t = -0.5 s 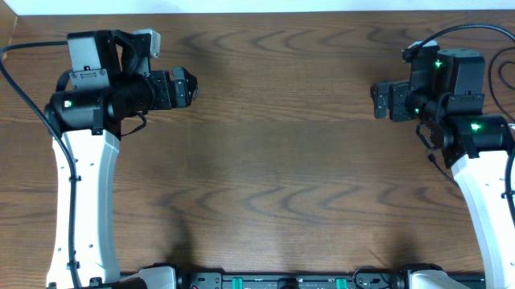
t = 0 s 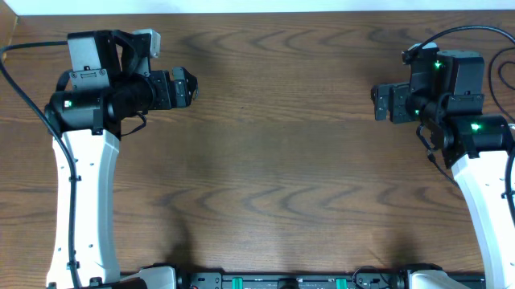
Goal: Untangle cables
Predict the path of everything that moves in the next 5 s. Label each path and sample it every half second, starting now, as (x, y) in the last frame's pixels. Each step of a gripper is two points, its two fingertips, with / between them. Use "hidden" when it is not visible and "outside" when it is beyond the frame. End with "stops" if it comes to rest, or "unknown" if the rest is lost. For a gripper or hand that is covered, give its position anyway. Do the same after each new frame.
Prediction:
robot's left gripper: (157, 82)/(194, 81) (157, 83)/(194, 82) (152, 64)/(194, 68) (141, 75)/(190, 88) (148, 131)/(195, 143) (159, 150)/(201, 161) (156, 161)/(196, 166) (147, 164)/(187, 163) stops

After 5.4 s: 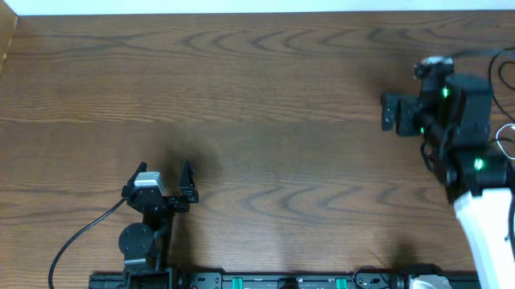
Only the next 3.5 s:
robot's right gripper: (383, 97)/(430, 93) (378, 141)/(422, 138) (377, 163)/(421, 161) (381, 162)/(426, 160) stops

